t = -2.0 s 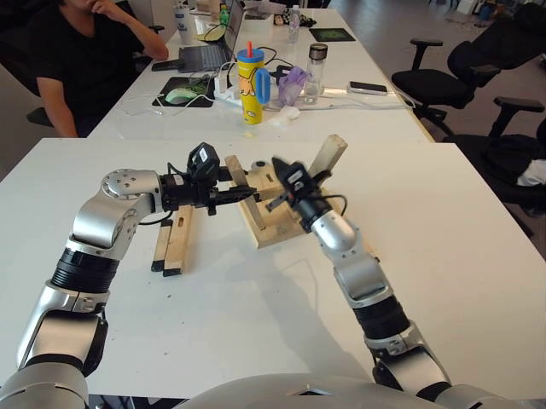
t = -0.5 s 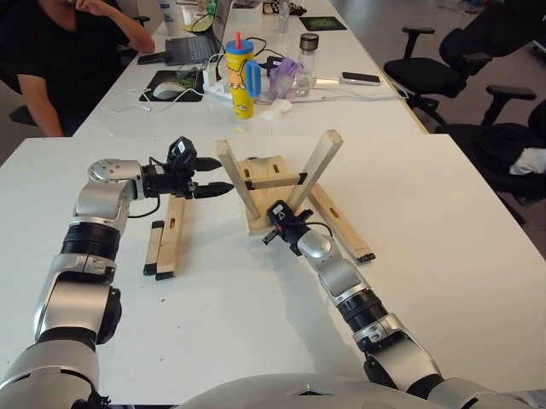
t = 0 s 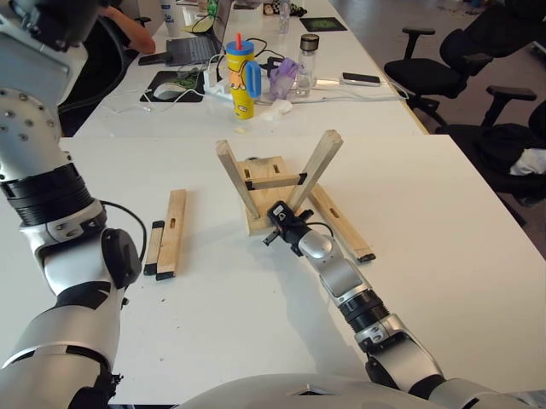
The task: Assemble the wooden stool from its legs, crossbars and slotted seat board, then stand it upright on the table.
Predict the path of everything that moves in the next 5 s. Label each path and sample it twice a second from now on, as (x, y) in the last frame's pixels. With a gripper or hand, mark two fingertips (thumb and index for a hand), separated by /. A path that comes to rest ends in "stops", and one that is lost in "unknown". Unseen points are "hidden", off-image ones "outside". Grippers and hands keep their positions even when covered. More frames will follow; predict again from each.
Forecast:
slotted wooden seat board: (267, 195) (270, 199) (273, 195) (273, 195) (263, 191) (255, 189) (239, 201) (238, 200) (237, 199) (243, 208) (250, 219)
wooden stool leg: (238, 180) (237, 181) (235, 179) (235, 179) (222, 169) (205, 158) (176, 155) (176, 155) (176, 155) (206, 152) (243, 149)
wooden stool leg: (315, 171) (315, 178) (318, 177) (318, 177) (299, 174) (269, 175) (217, 192) (217, 192) (217, 192) (213, 182) (208, 169)
short wooden crossbar with black ends: (276, 181) (275, 186) (276, 185) (276, 185) (260, 178) (236, 172) (200, 175) (199, 174) (199, 174) (211, 169) (227, 164)
left gripper: outside (242, 86)/(234, 84) (175, 114)/(170, 116) (190, 142)/(186, 143) (203, 169)/(199, 168) (192, 196)/(188, 195) (186, 208)/(183, 205) (232, 243)/(229, 239) (234, 246)/(231, 243) (229, 230)/(225, 227) (224, 211)/(221, 208)
right gripper: (273, 217)/(277, 215) (270, 219)/(275, 216) (264, 182)/(269, 181) (380, 163)/(385, 162) (313, 162)/(318, 159) (292, 161)/(296, 159) (238, 188)/(241, 184) (278, 190)/(280, 186) (283, 192)/(286, 189) (269, 206)/(272, 203) (252, 223)/(255, 220)
hand on the right: outside (75, 14)/(67, 6) (73, 2)/(66, 0) stops

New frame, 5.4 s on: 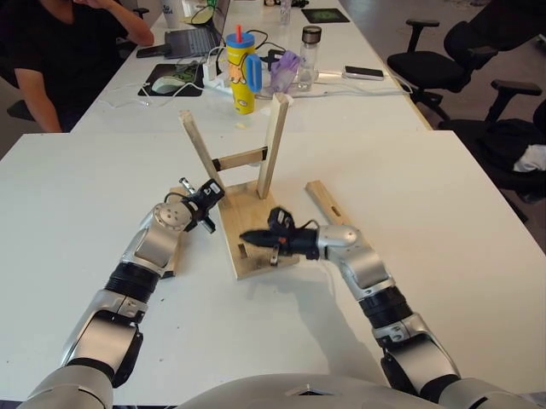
short wooden crossbar with black ends: hidden hidden (155, 247) (154, 247) (153, 245) (140, 135) (243, 129) (270, 151) (277, 156) (311, 172) (346, 188)
left gripper: (221, 196)/(218, 193) (179, 207)/(159, 206) (155, 218)/(126, 218) (164, 235)/(137, 233) (163, 241)/(144, 238) (151, 135)/(130, 132) (254, 132)/(235, 122) (278, 155)/(263, 143) (276, 157)/(259, 145) (261, 153)/(241, 143) (245, 148)/(223, 141)
right gripper: (239, 237)/(241, 233) (276, 213)/(286, 208) (297, 197)/(312, 191) (295, 197)/(310, 191) (299, 190)/(314, 184) (294, 177)/(305, 176) (276, 130)/(283, 130) (276, 114)/(279, 121) (287, 122)/(285, 129) (320, 143)/(322, 144) (354, 163)/(359, 158)

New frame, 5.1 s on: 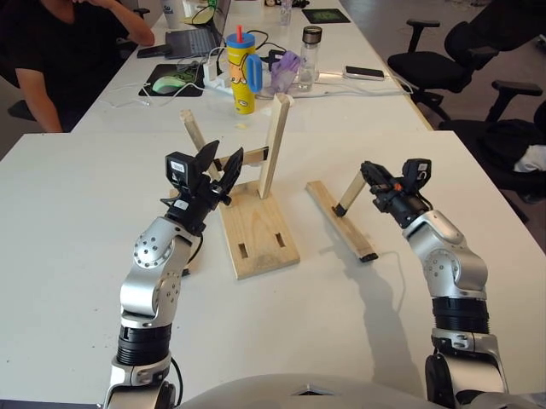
right gripper: (361, 167)/(366, 161) (358, 168)/(364, 162) (354, 172)/(360, 167) (355, 140)/(362, 136) (360, 83)/(370, 80) (358, 81)/(369, 80) (351, 118)/(361, 117) (347, 133)/(356, 133) (345, 117)/(355, 117) (332, 187)/(345, 182) (330, 232)/(345, 224)

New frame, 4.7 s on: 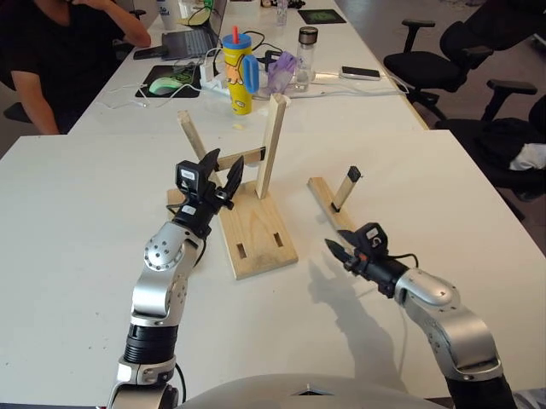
slotted wooden seat board: (255, 228) (256, 228) (257, 228) (257, 228) (257, 228) (257, 228) (257, 228) (257, 228) (257, 228) (253, 216) (253, 216)
wooden stool leg: (270, 147) (272, 147) (273, 147) (273, 147) (274, 147) (274, 147) (274, 147) (274, 147) (274, 147) (267, 136) (266, 136)
short wooden crossbar with black ends: (346, 189) (352, 179) (358, 170) (353, 157) (345, 144) (338, 130) (310, 135) (276, 143) (239, 127) (248, 159) (249, 185)
wooden stool leg: (338, 217) (342, 206) (346, 196) (331, 189) (313, 183) (294, 178) (266, 179) (236, 182) (194, 158) (206, 179) (208, 198)
left gripper: (243, 156)/(219, 148) (246, 156)/(224, 149) (249, 157)/(229, 151) (257, 156)/(240, 150) (266, 154)/(254, 149) (275, 153)/(268, 148) (254, 159)/(248, 154) (225, 167)/(219, 163) (189, 146)/(183, 138) (209, 174)/(199, 159) (215, 197)/(205, 180)
right gripper: (324, 239)/(338, 230) (333, 227)/(349, 220) (343, 215)/(361, 209) (339, 213)/(355, 205) (333, 214)/(344, 202) (326, 215)/(334, 199) (330, 220)/(333, 204) (336, 228)/(334, 211) (278, 285)/(278, 257) (273, 255)/(277, 230) (275, 221)/(289, 205)

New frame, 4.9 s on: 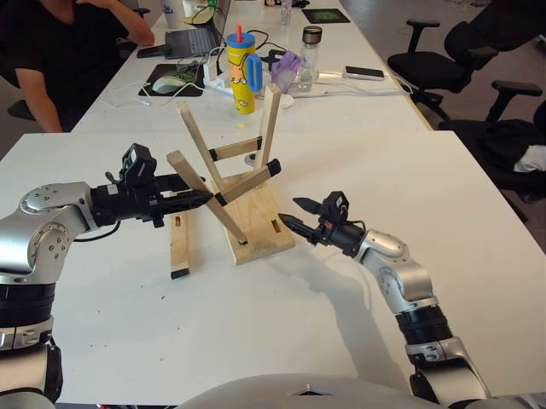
wooden stool leg: (266, 136) (265, 136) (273, 140) (269, 136) (266, 135) (270, 135) (283, 137) (289, 138) stops
wooden stool leg: (202, 148) (201, 149) (211, 150) (206, 147) (203, 145) (206, 143) (219, 138) (224, 136) stops
short wooden crossbar with black ends: (235, 149) (235, 150) (242, 150) (238, 147) (235, 146) (238, 144) (251, 144) (257, 144) stops
short wooden crossbar with black ends: (248, 183) (253, 192) (260, 202) (256, 199) (254, 198) (253, 197) (247, 197) stops
wooden stool leg: (207, 198) (212, 201) (218, 209) (215, 206) (213, 205) (211, 203) (203, 196) (200, 193) stops
wooden stool leg: (179, 233) (179, 233) (181, 234) (179, 233) (178, 233) (179, 233) (180, 233) (180, 233) (174, 229) (156, 108) (186, 66)
left gripper: (214, 195)/(204, 179) (219, 203)/(207, 183) (228, 216)/(213, 195) (210, 137)/(189, 123) (201, 24)/(169, 18) (198, 142)/(163, 134) (189, 234)/(153, 234) (193, 245)/(166, 245) (183, 240)/(163, 241) (171, 97)/(143, 100) (198, 54)/(166, 53)
right gripper: (278, 214)/(293, 199) (262, 251)/(276, 232) (263, 255)/(274, 234) (260, 253)/(270, 233) (258, 252)/(268, 231) (256, 251)/(267, 231) (248, 255)/(259, 235) (243, 256)/(256, 236) (248, 241)/(263, 224) (294, 217)/(310, 208) (332, 201)/(343, 196)
hand on the right: (75, 1)/(67, 0) (75, 1)/(67, 0) (80, 10)/(75, 2) (75, 7)/(69, 0) (73, 7)/(67, 0) (75, 4)/(69, 0) (78, 3)/(71, 0) (78, 3)/(71, 0) (78, 2)/(71, 0) (77, 1)/(70, 0) (93, 8)/(89, 7)

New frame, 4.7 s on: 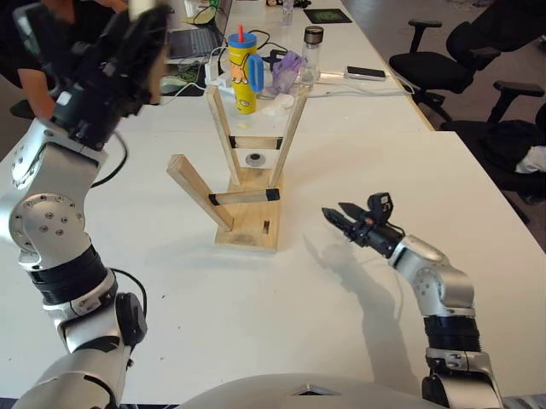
slotted wooden seat board: (251, 209) (251, 209) (250, 209) (250, 209) (250, 209) (250, 209) (248, 208) (247, 208) (245, 204) (242, 200) (241, 196)
wooden stool leg: (288, 137) (288, 137) (288, 137) (288, 137) (287, 137) (288, 137) (287, 137) (286, 137) (282, 134) (278, 132) (275, 129)
wooden stool leg: (224, 135) (223, 135) (223, 135) (223, 135) (222, 135) (223, 135) (222, 135) (221, 135) (218, 133) (214, 130) (212, 127)
short wooden crossbar with black ends: (256, 142) (256, 142) (255, 142) (255, 142) (254, 142) (255, 142) (254, 143) (253, 143) (249, 140) (245, 137) (243, 134)
short wooden crossbar with black ends: (244, 197) (244, 197) (243, 197) (243, 197) (243, 197) (243, 197) (241, 198) (240, 198) (236, 193) (232, 189) (229, 185)
wooden stool leg: (200, 193) (200, 193) (200, 193) (200, 193) (200, 193) (200, 193) (197, 193) (196, 193) (193, 189) (190, 185) (188, 181)
wooden stool leg: (147, 30) (212, 90) (278, 150) (344, 210) (345, 193) (313, 184) (305, 188) (298, 190) (288, 186) (278, 183) (270, 179)
left gripper: (168, 7)/(132, 10) (217, 86)/(188, 82) (266, 164)/(244, 153) (316, 243)/(300, 225) (295, 259)/(282, 236) (275, 254)/(260, 231) (264, 262)/(252, 239) (264, 262)/(251, 239) (268, 261)/(254, 238) (273, 260)/(258, 238) (276, 232)/(257, 209)
right gripper: (322, 208)/(339, 203) (339, 196)/(346, 191) (357, 184)/(352, 179) (375, 172)/(359, 168) (361, 166)/(358, 159) (317, 169)/(321, 156) (308, 175)/(311, 159) (297, 183)/(299, 165) (284, 180)/(288, 162) (272, 178)/(276, 158) (262, 175)/(267, 154)
hand on the left: outside outside outside (109, 43)/(115, 45) (156, 39)/(161, 43) (156, 38)/(161, 43) (158, 40)/(163, 43) (155, 40)/(160, 43) stops
hand on the right: (77, 1)/(69, 0) (105, 13)/(102, 12) (133, 24)/(136, 24) (160, 36)/(169, 37) (161, 38)/(166, 41) stops

